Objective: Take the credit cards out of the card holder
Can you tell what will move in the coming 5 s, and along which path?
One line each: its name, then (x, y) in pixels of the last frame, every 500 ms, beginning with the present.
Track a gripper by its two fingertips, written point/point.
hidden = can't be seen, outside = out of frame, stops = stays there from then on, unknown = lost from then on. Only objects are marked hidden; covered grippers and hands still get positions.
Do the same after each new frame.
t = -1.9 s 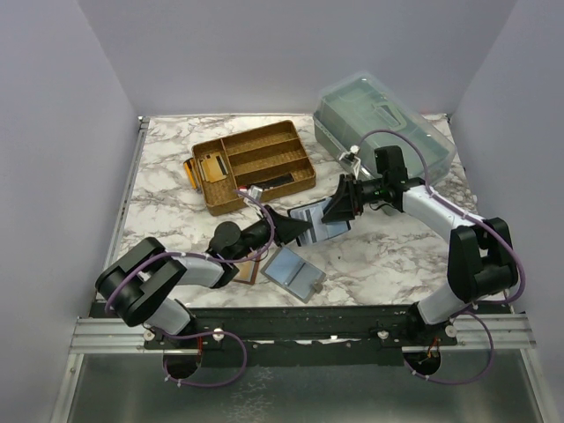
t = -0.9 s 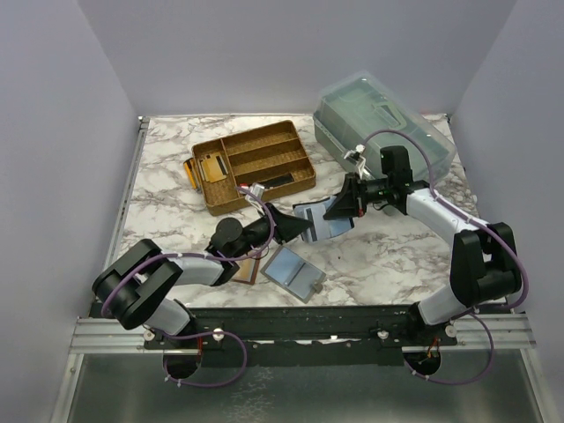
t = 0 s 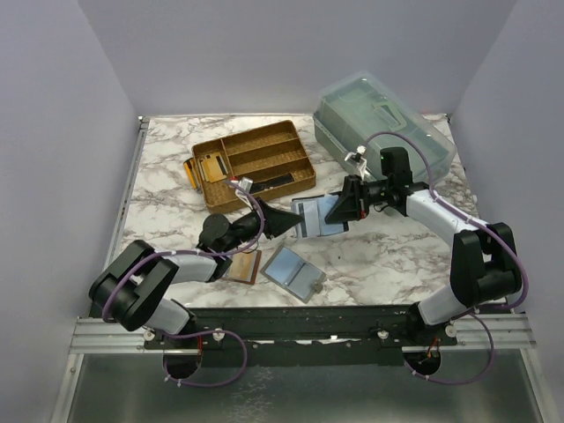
first grey card with black stripe: (311, 219) (316, 217) (317, 217) (320, 215) (325, 213) stops
robot's left gripper: (302, 216)/(302, 216) (309, 214)/(309, 214) (309, 214)/(309, 214) (311, 213)/(311, 213) (319, 210)/(319, 210) (317, 213)/(318, 214) (311, 213)/(311, 213) (304, 210)/(304, 210) (304, 211)/(304, 212) (295, 217)/(301, 221) (305, 222)/(310, 224)

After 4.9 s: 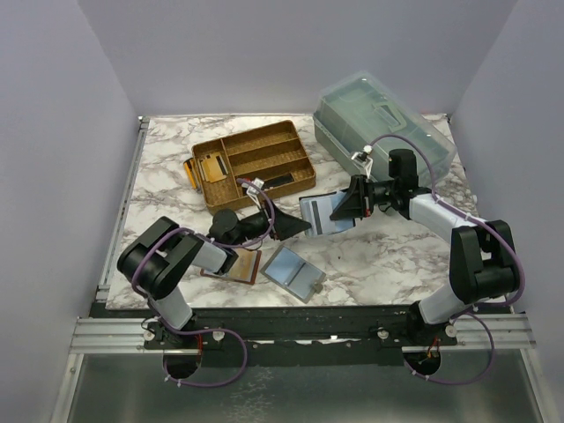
black card holder with blue sleeves: (327, 214) (328, 214) (328, 213) (328, 214) (324, 215) (319, 215) (310, 215) (284, 198) (247, 170) (216, 149) (210, 134)
first grey card with black stripe: (325, 216) (326, 215) (326, 215) (328, 215) (325, 216) (325, 214) (327, 212) (331, 190) (326, 155) (307, 130) (295, 130)
robot's left gripper: (304, 221)/(310, 223) (308, 227)/(311, 226) (312, 222)/(314, 221) (314, 222)/(315, 221) (310, 221)/(311, 221) (303, 220)/(303, 220) (295, 222)/(295, 222) (276, 213)/(276, 213) (228, 178)/(229, 178) (205, 155)/(206, 154) (200, 134)/(202, 133)
robot's right gripper: (331, 216)/(331, 216) (331, 216)/(331, 216) (332, 216)/(332, 216) (332, 216)/(332, 216) (332, 217)/(332, 217) (332, 218)/(332, 217) (337, 213)/(337, 213) (339, 203)/(339, 203) (335, 147)/(335, 147) (311, 137)/(311, 137) (300, 120)/(300, 120)

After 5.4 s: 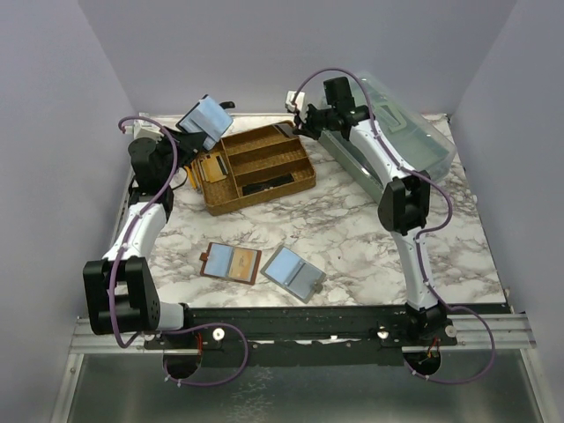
black card holder with blue sleeves: (205, 122) (207, 120) (208, 120) (211, 121) (245, 140) (291, 186) (302, 228) (306, 235) (312, 234) (317, 232) (316, 230)
first grey card with black stripe: (285, 130) (282, 139) (280, 153) (279, 161) stops
robot's left gripper: (202, 135)/(203, 133) (203, 130)/(204, 129) (203, 132)/(204, 131) (203, 131)/(204, 129) (233, 145)/(234, 144) (274, 191)/(275, 191) (287, 244)/(288, 244) (297, 248)/(299, 247) (308, 238)/(309, 237) stops
robot's right gripper: (293, 132)/(293, 132) (290, 136)/(290, 136) (284, 151)/(284, 151) (276, 163)/(277, 155) (300, 146)/(301, 138) (317, 165)/(314, 157) (333, 216)/(330, 209) (327, 233)/(328, 225) (312, 231)/(322, 223) (309, 228)/(324, 220) (310, 224)/(324, 218)

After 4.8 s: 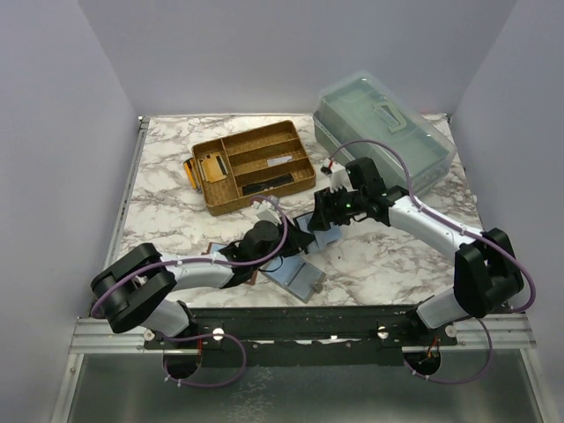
black card holder with blue sleeves: (317, 232) (313, 228) (309, 227) (306, 226) (311, 226) (321, 226) (324, 226) (325, 227) (326, 227) (326, 228) (323, 232)
robot's left gripper: (311, 237)/(313, 237) (307, 237)/(309, 236) (304, 235)/(306, 234) (299, 238)/(301, 238) (293, 240)/(296, 239) (278, 226)/(287, 222) (306, 227)/(314, 224) (315, 229)/(319, 227) (317, 230)/(321, 229) (325, 231)/(326, 231) (320, 234)/(320, 234)
robot's right gripper: (309, 226)/(323, 219) (312, 224)/(323, 218) (318, 221)/(321, 220) (317, 224)/(318, 223) (325, 224)/(325, 224) (329, 221)/(329, 221) (327, 224)/(327, 224) (329, 224)/(329, 224) (329, 225)/(329, 225) (330, 225)/(330, 225) (333, 228)/(332, 225)

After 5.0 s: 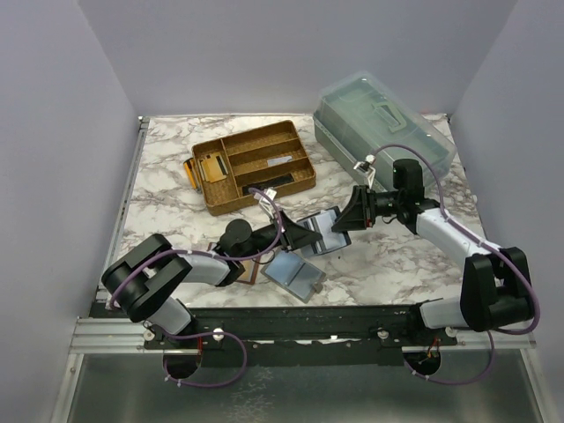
second grey card with black stripe: (326, 232) (317, 233) (318, 232) (320, 232) (322, 232) (326, 232) (328, 231) (325, 232) (319, 233) (306, 229) (285, 215)
robot's left gripper: (321, 234)/(321, 234) (313, 237)/(313, 237) (313, 236)/(313, 236) (318, 233)/(318, 233) (318, 235)/(318, 235) (322, 235)/(322, 235) (325, 234)/(325, 234) (320, 236)/(320, 236) (313, 234)/(313, 234) (302, 234)/(302, 234) (281, 221)/(281, 221)
robot's right gripper: (333, 227)/(331, 225) (335, 227)/(335, 222) (338, 224)/(341, 216) (338, 225)/(339, 218) (338, 225)/(338, 218) (339, 225)/(336, 222) (339, 224)/(337, 224) stops

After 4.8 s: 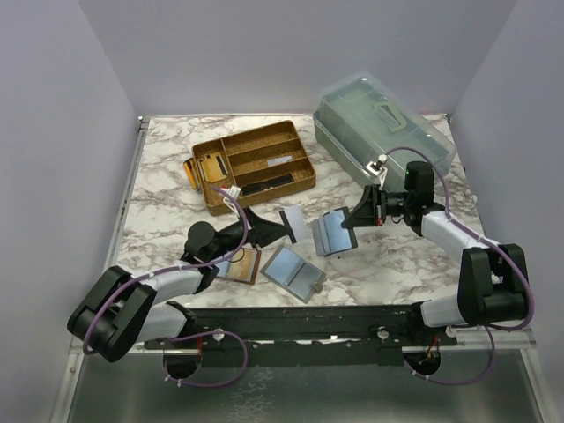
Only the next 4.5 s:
black card holder with blue sleeves: (334, 232) (331, 234) (334, 229) (335, 227) (336, 227) (336, 227) (336, 228) (336, 229) (319, 230) (316, 229)
second grey card with black stripe: (294, 224) (271, 202) (257, 168) (245, 145) (253, 149) (261, 159) (263, 164) stops
robot's left gripper: (291, 227)/(291, 227) (268, 204)/(268, 204) (253, 173)/(253, 173) (242, 145)/(242, 145) (257, 150)/(257, 150) (258, 162)/(258, 163) (250, 147)/(254, 151) (233, 162)/(256, 164) (253, 219)/(266, 218) (252, 229)/(262, 220)
robot's right gripper: (342, 224)/(342, 224) (341, 225)/(341, 225) (341, 218)/(340, 218) (341, 220)/(341, 220) (341, 220)/(341, 219) (341, 220)/(341, 219) (341, 220)/(341, 220) (342, 222)/(342, 222) (315, 218)/(315, 218) (334, 222)/(336, 220)

